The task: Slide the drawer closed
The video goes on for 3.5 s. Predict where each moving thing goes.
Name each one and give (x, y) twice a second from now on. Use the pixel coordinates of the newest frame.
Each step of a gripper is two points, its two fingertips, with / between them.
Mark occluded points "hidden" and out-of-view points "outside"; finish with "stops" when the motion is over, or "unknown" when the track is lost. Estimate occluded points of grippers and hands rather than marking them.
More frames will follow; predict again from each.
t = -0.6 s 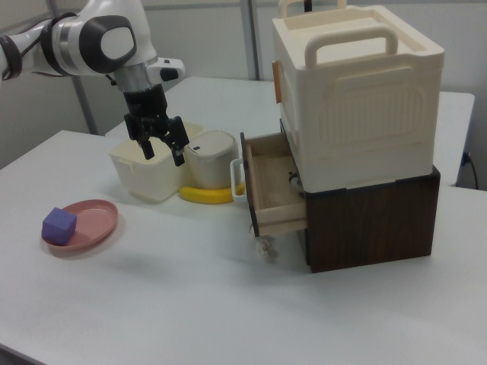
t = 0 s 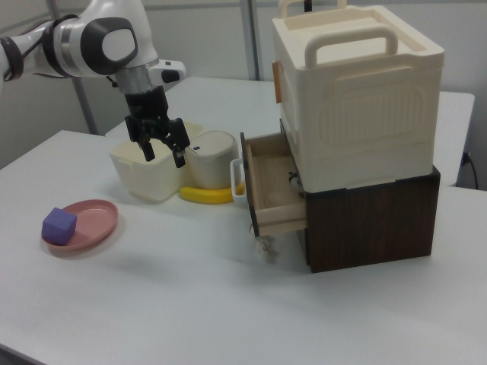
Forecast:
wooden drawer with white handle: (280, 182) (280, 182) (280, 182) (286, 182) (302, 180) (317, 178) (321, 177) (321, 177)
gripper: (181, 165)/(153, 159) (182, 166)/(155, 160) (175, 165)/(166, 160) (189, 178)/(188, 173) (230, 195)/(229, 190) (267, 189)/(266, 183) (268, 180)/(266, 174) (201, 159)/(174, 151)

